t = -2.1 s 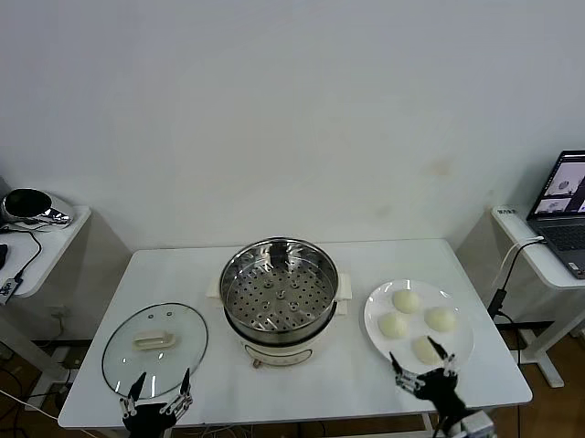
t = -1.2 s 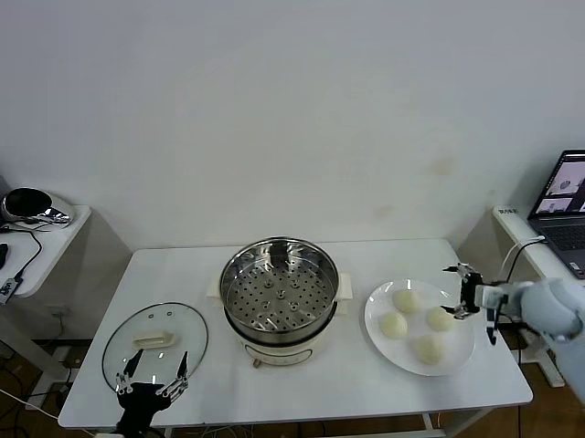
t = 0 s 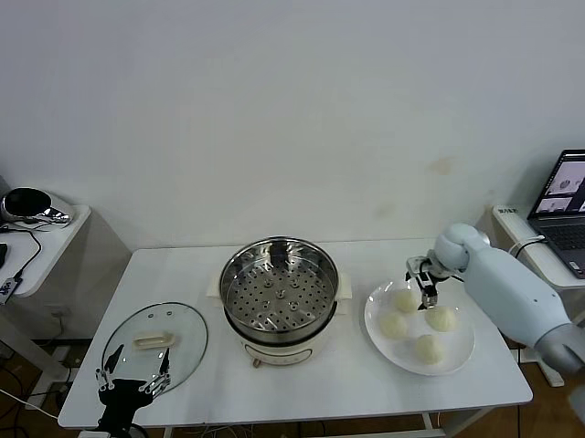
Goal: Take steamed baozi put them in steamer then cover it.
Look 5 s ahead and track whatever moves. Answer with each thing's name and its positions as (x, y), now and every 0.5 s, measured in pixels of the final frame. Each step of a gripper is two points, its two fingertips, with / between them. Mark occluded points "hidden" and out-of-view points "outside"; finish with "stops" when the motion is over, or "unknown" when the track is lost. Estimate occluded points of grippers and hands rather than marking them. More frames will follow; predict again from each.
white baozi: (406, 300) (406, 300) (406, 296) (392, 268) (346, 234) (290, 243) (281, 260) (281, 266) stops
robot's left gripper: (120, 324)/(166, 329) (120, 325)/(166, 330) (122, 325)/(168, 330) (125, 324)/(170, 329) (125, 322)/(170, 325) (120, 317)/(166, 320) (118, 318)/(164, 320) (119, 317)/(165, 320) (120, 310)/(166, 314) (120, 306)/(166, 311) (118, 312)/(164, 316)
robot's right gripper: (405, 270)/(417, 299) (404, 278)/(414, 301) (405, 276)/(413, 296) (381, 232)/(389, 253) (316, 204)/(329, 226) (272, 231)/(293, 246) (269, 249)/(292, 257) (264, 247)/(295, 255) (306, 215)/(331, 242) (379, 241)/(393, 275) (396, 280)/(407, 314)

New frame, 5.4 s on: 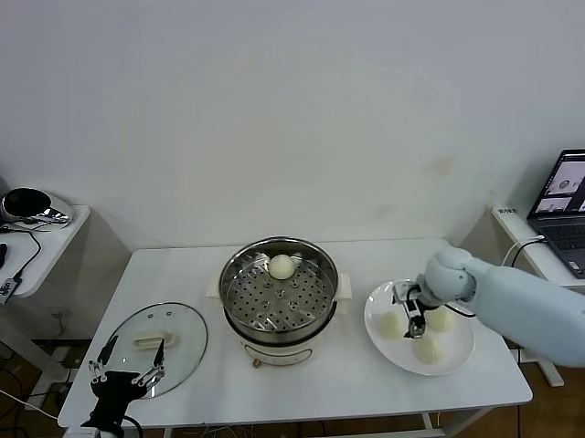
white baozi: (393, 325) (393, 325) (394, 321) (374, 273) (316, 251) (268, 268) (249, 288) stops
robot's right gripper: (392, 295)/(403, 327) (388, 299)/(398, 329) (391, 299)/(397, 321) (372, 241)/(377, 265) (295, 226)/(299, 252) (257, 257)/(260, 281) (246, 266)/(247, 293) (276, 237)/(281, 270) (366, 247)/(379, 281) (416, 291)/(434, 326) (429, 317)/(447, 352)

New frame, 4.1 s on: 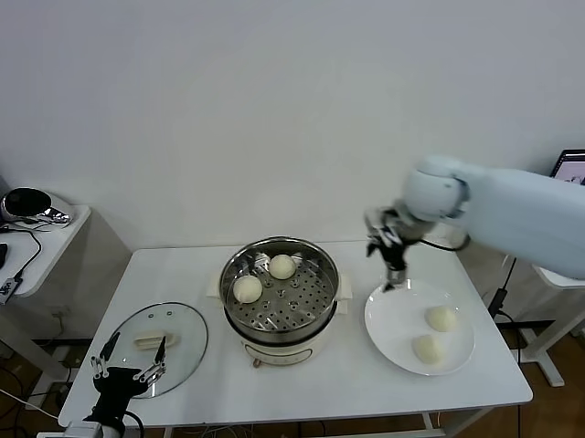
white baozi: (428, 349) (428, 349) (428, 349) (428, 349) (429, 338) (394, 312) (333, 280) (292, 269) (282, 290) (272, 311) (272, 311)
robot's left gripper: (117, 312)/(162, 316) (116, 316)/(162, 321) (113, 318)/(159, 322) (111, 317)/(157, 322) (110, 317)/(156, 321) (110, 313)/(157, 318) (108, 312)/(155, 316) (103, 309)/(151, 312) (101, 309)/(150, 312) (101, 308)/(150, 311) (105, 305)/(153, 309)
robot's right gripper: (381, 255)/(395, 290) (421, 300)/(439, 335) (429, 319)/(446, 353) (422, 322)/(437, 355) (423, 319)/(434, 343) (404, 258)/(413, 283) (318, 226)/(333, 250) (267, 268)/(291, 284) (259, 297)/(286, 305) (258, 294)/(294, 303) (303, 249)/(333, 273)

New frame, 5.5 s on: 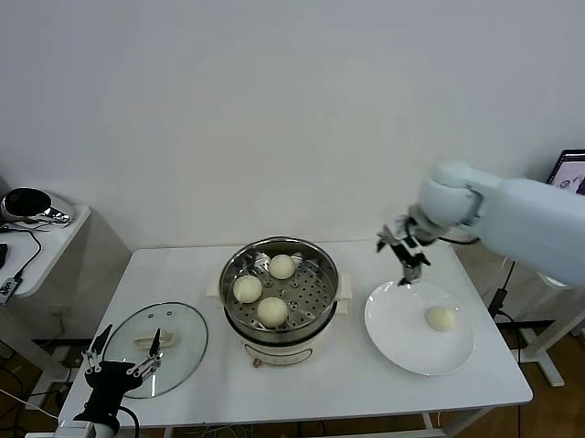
white baozi: (441, 318) (441, 318) (441, 318) (442, 318) (443, 315) (437, 289) (374, 241) (312, 259) (309, 269) (306, 278) (303, 287)
robot's right gripper: (385, 246)/(403, 278) (429, 271)/(443, 304) (436, 284)/(450, 315) (438, 292)/(450, 322) (438, 296)/(447, 318) (430, 264)/(438, 287) (365, 219)/(372, 245) (309, 239)/(314, 265) (302, 261)/(306, 286) (302, 254)/(306, 286) (305, 232)/(303, 267)

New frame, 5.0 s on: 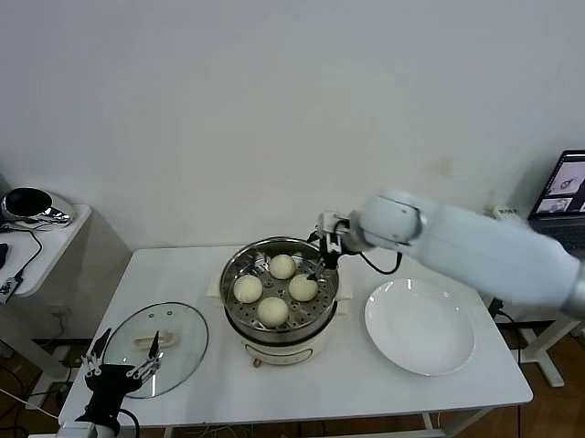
glass lid with cream handle: (154, 350) (154, 350) (154, 350) (154, 350) (154, 350) (154, 350) (149, 348) (144, 347) (122, 327) (135, 295) (184, 278)
robot's left gripper: (108, 307)/(156, 311) (108, 317)/(155, 319) (84, 324)/(125, 339) (113, 318)/(128, 341) (132, 305)/(141, 327) (139, 292)/(147, 314) (142, 288)/(149, 307) (143, 295)/(145, 301) (119, 283)/(120, 286) (104, 233)/(106, 235) (183, 221)/(185, 224)
robot's right gripper: (305, 232)/(303, 267) (313, 203)/(290, 235) (405, 224)/(367, 238) (501, 269)/(456, 268) (544, 290)/(494, 283) (558, 300)/(506, 291) (557, 303)/(506, 294) (558, 301)/(506, 293) (543, 298)/(493, 292) (526, 299)/(477, 296) (499, 302)/(453, 301)

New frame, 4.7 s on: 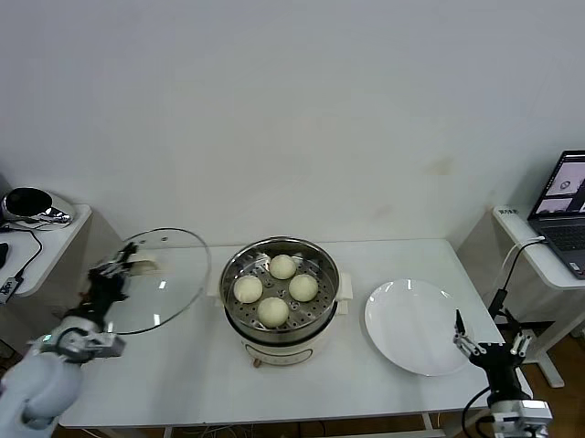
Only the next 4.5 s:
glass lid with cream handle: (152, 281) (206, 276) (254, 273) (273, 278) (279, 284) stops
robot's left gripper: (131, 223)/(133, 226) (210, 218)/(211, 221) (248, 217)/(248, 220) (268, 221)/(269, 223) (275, 231)/(275, 234) (276, 231)/(277, 234) (277, 230)/(279, 240) (252, 230)/(266, 256) (169, 277)/(213, 293) (133, 343)/(178, 340)
robot's right gripper: (514, 300)/(466, 299) (489, 302)/(444, 303) (478, 304)/(434, 306) (470, 305)/(427, 307) (469, 305)/(426, 307) (468, 305)/(425, 308) (466, 305)/(424, 307) (462, 306)/(420, 309) (441, 310)/(401, 316) (426, 328)/(387, 337)

